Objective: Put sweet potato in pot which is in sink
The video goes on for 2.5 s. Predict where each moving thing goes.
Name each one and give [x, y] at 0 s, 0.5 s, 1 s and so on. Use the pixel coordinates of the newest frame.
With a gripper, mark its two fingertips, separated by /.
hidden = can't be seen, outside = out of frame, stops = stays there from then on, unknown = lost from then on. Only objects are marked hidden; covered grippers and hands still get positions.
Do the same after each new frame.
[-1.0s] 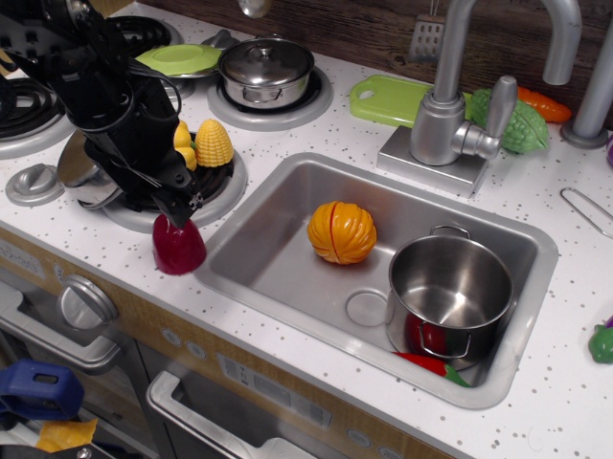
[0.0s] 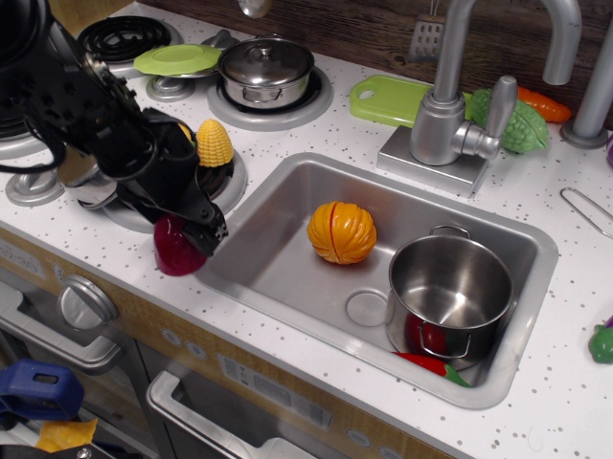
dark red toy sweet potato: [179, 245] [181, 245] [202, 237] [252, 218] [330, 217] [398, 220]
black robot gripper: [207, 253]/[160, 225] [208, 255]/[160, 230] [230, 249]/[179, 225] [285, 231]/[228, 203] [365, 229]/[303, 206] [434, 229]/[369, 212]

